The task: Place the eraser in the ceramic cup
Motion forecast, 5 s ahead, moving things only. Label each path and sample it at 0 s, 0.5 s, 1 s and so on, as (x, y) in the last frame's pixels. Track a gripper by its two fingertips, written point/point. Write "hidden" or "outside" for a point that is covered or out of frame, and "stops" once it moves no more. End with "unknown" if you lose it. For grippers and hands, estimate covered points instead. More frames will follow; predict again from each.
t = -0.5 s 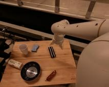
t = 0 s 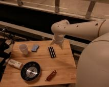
robot's right gripper: (50, 45)/(62, 48) (50, 45)/(62, 48) (50, 45)/(62, 48) (50, 45)/(62, 48) (49, 44)/(60, 47) (48, 44)/(59, 46) (47, 43)/(58, 45) (46, 43)/(58, 45) (46, 43)/(57, 45) (45, 42)/(57, 44) (44, 42)/(56, 43)

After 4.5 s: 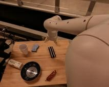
robot's right gripper: (45, 42)/(57, 44) (44, 42)/(56, 43) (44, 41)/(55, 43) (44, 41)/(55, 42) (44, 41)/(55, 42) (44, 41)/(55, 42) (43, 40)/(55, 41) (42, 40)/(54, 40) (42, 40)/(54, 40) stops

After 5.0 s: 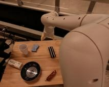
robot's right gripper: (41, 40)/(53, 39) (45, 45)/(56, 46) (46, 46)/(55, 48) (44, 46)/(54, 47) (44, 45)/(54, 47) (43, 45)/(53, 46) (43, 45)/(52, 45) (45, 46)/(54, 46) (44, 47)/(53, 46) (44, 47)/(53, 46) (45, 48)/(54, 47)

